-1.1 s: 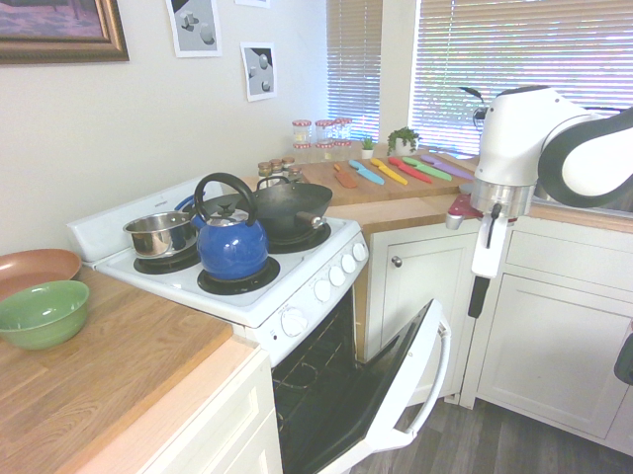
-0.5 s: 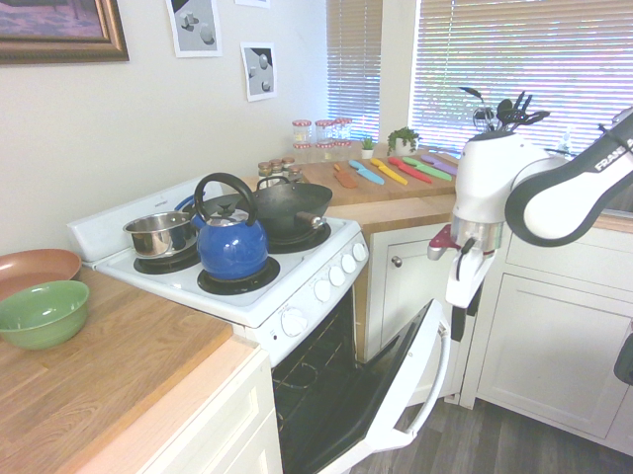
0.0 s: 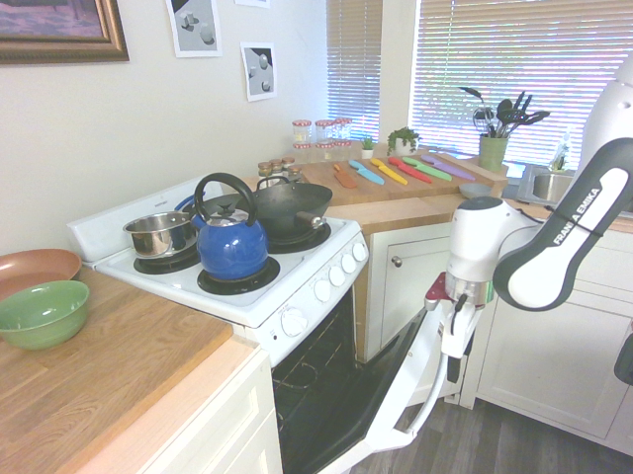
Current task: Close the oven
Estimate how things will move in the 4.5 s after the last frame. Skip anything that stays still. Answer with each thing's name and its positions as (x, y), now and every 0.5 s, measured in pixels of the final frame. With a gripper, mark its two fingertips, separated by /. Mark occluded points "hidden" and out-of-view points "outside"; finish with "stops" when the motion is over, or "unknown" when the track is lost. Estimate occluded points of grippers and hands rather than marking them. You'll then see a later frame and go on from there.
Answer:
white oven door: (368, 405) (366, 404) (365, 404) (353, 402) (340, 400) (330, 399) (322, 397) stops
robot gripper: (452, 382)/(466, 355) (435, 390)/(451, 363) (418, 397)/(435, 371) (395, 395)/(413, 369) (372, 393)/(391, 366) (352, 389)/(371, 363) (334, 383)/(354, 358) stops

